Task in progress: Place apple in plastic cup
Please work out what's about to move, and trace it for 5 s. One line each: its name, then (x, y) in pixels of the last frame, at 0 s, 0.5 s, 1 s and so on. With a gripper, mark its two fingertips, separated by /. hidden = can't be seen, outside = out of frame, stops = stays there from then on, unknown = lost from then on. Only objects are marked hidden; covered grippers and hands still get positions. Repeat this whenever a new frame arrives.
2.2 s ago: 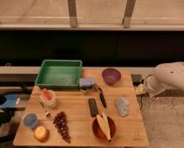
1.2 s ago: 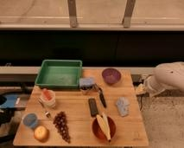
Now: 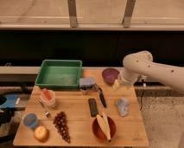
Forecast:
robot's right gripper: (115, 89)/(129, 87) (94, 94)/(107, 89) (94, 94)/(106, 89) (84, 96)/(96, 89) (61, 105)/(72, 93) (52, 116)/(61, 101) (52, 117)/(60, 102) (41, 120)/(48, 105) (36, 129)/(43, 113) (34, 135)/(42, 119) (34, 135)/(41, 119)

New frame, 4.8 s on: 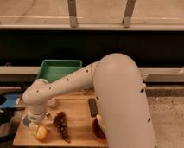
yellow-red apple: (41, 133) (41, 133) (41, 133) (41, 133) (41, 133) (41, 133) (46, 128) (50, 119) (45, 113) (42, 112) (38, 110)
robot's right gripper: (34, 135)/(42, 119) (33, 137)/(41, 121) (34, 140)/(42, 124) (36, 141)/(44, 126) (37, 141)/(44, 128) (41, 134)/(42, 132) (47, 128)/(47, 127) (52, 118)/(52, 117) (47, 112)/(48, 111) (43, 108)/(44, 107) (39, 108)/(40, 107)

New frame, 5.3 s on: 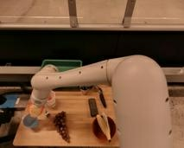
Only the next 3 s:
yellow-red apple: (36, 109) (30, 110) (27, 114) (28, 115) (28, 115) (29, 117) (30, 119)
robot's right gripper: (38, 108)/(38, 107) (31, 109)/(32, 107) (28, 112)/(29, 110) (25, 120)/(29, 107) (26, 122)/(31, 106) (26, 122)/(30, 106) (28, 118)/(33, 102)

